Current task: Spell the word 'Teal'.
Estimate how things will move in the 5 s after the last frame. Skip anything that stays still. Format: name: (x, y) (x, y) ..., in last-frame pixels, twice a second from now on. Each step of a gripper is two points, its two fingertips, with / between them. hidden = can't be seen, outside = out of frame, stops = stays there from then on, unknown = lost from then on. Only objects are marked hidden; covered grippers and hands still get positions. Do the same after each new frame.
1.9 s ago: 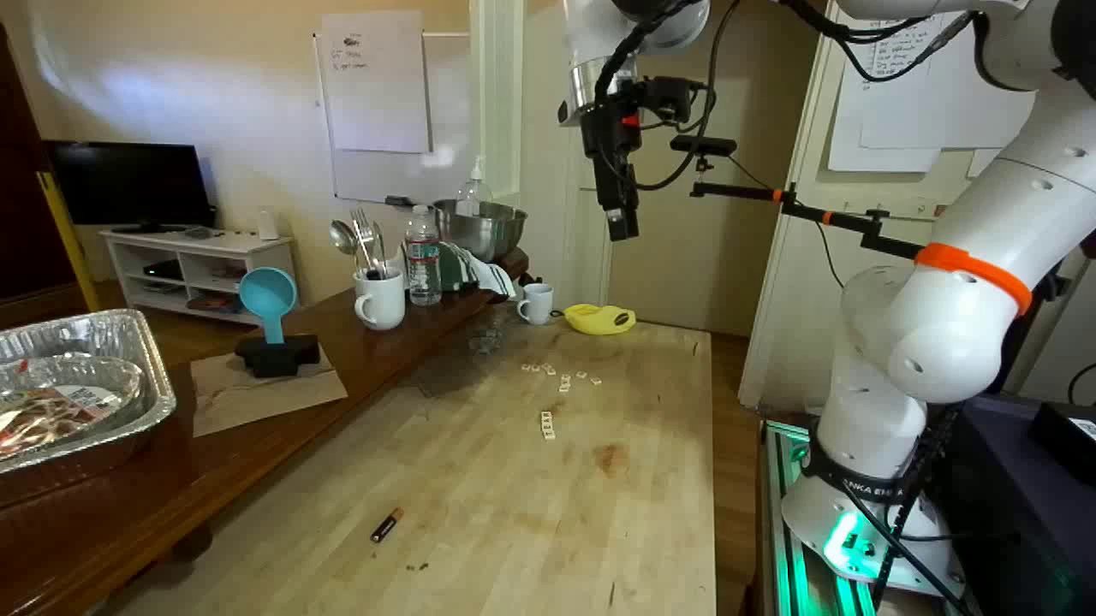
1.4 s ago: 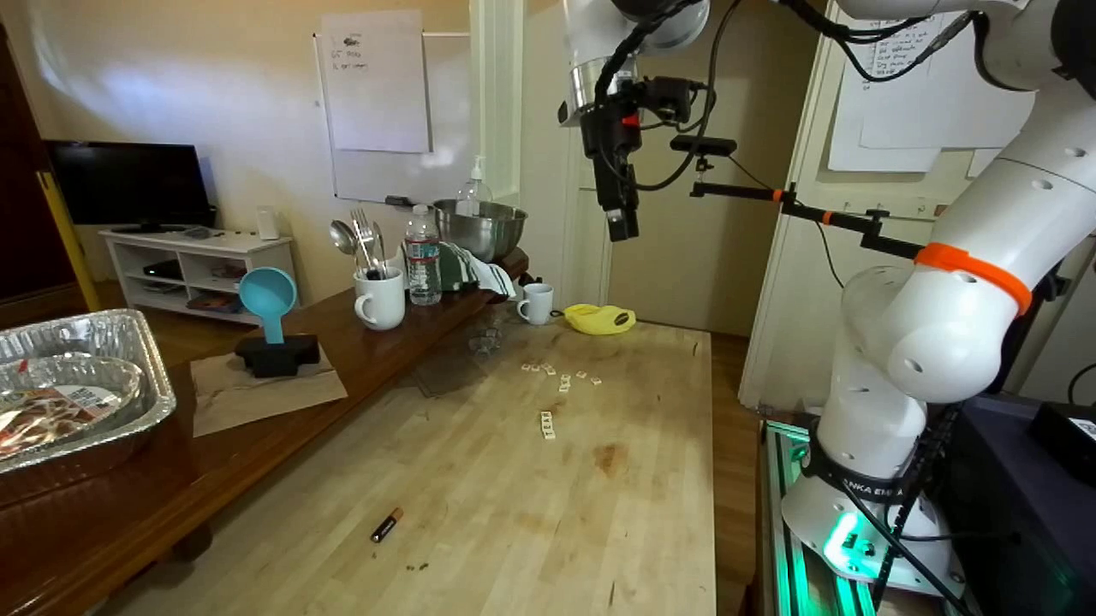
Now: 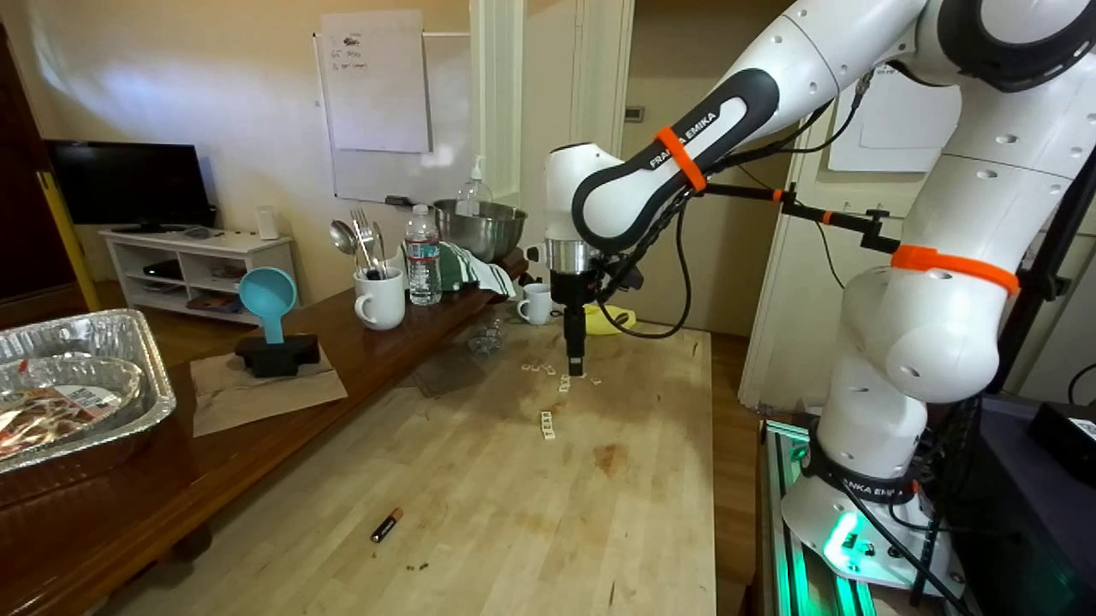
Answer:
gripper: (575, 351)/(577, 374) (575, 353)/(577, 375) (563, 356)/(581, 378) (553, 366)/(575, 389) (551, 389)/(562, 404) (551, 407)/(551, 407) (544, 407)/(544, 408) (544, 409)/(544, 410) (545, 413)/(545, 413) (545, 410)/(545, 410) (548, 401)/(548, 402)

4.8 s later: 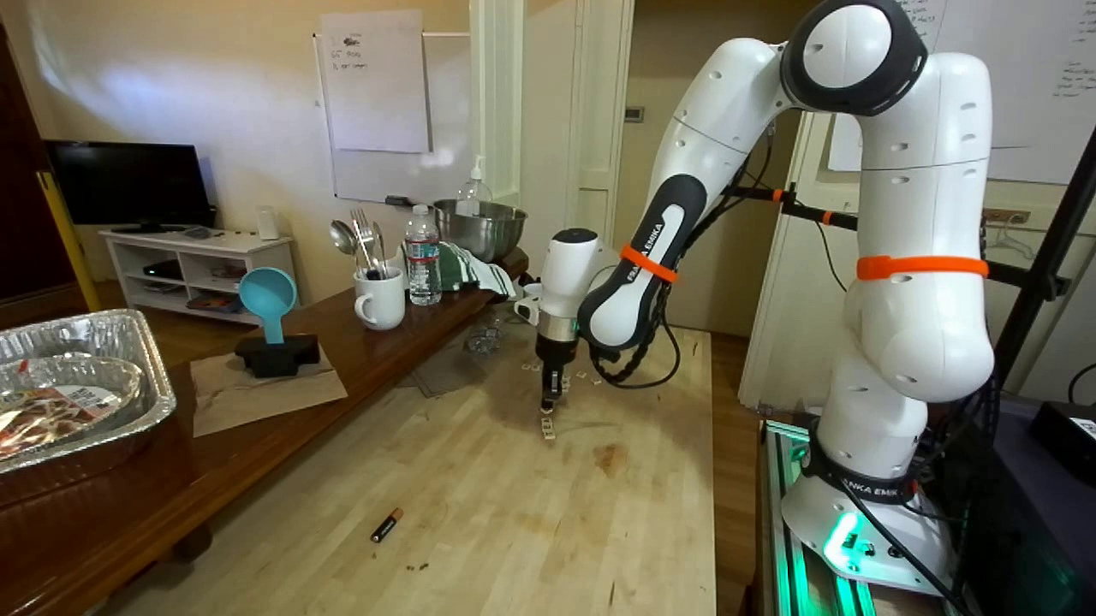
small cream letter tile: (546, 412) (547, 413) (549, 414) (550, 414) (550, 414) (550, 414) (549, 413) (548, 411) (546, 409) (546, 399) (546, 388)

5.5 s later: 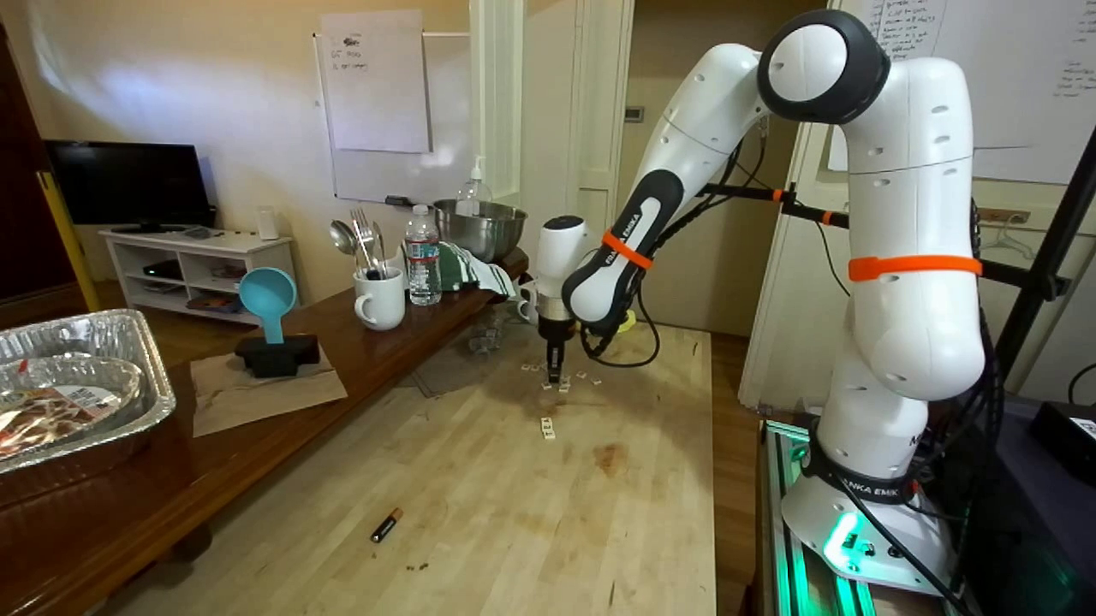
small cream letter tile: (563, 388) (563, 388) (563, 388) (560, 392) (557, 397) (551, 404) (549, 408) stops
gripper: (554, 381)/(554, 381) (559, 381)/(559, 381) (564, 383)/(564, 383) (565, 386)/(565, 386) (558, 392)/(558, 392) (551, 399)/(551, 399) (549, 404)/(549, 404) stops

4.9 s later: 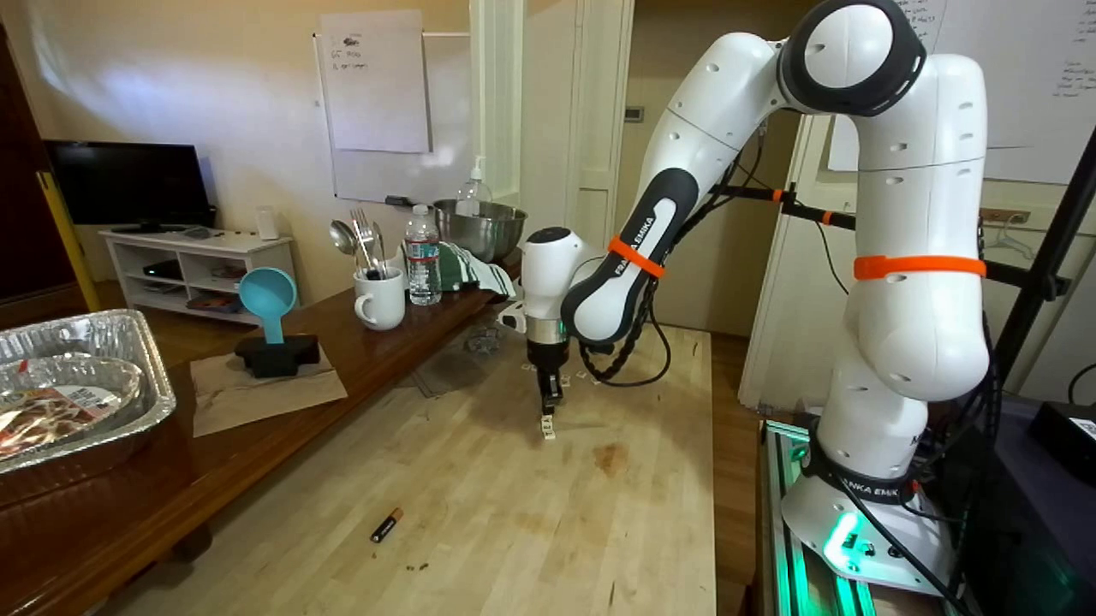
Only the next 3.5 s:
gripper: (548, 411)/(548, 412) (547, 412)/(547, 412) (547, 412)/(547, 412) (547, 413)/(547, 413) (541, 410)/(541, 411) (536, 404)/(537, 410) (542, 386)/(547, 407) (545, 375)/(552, 402)

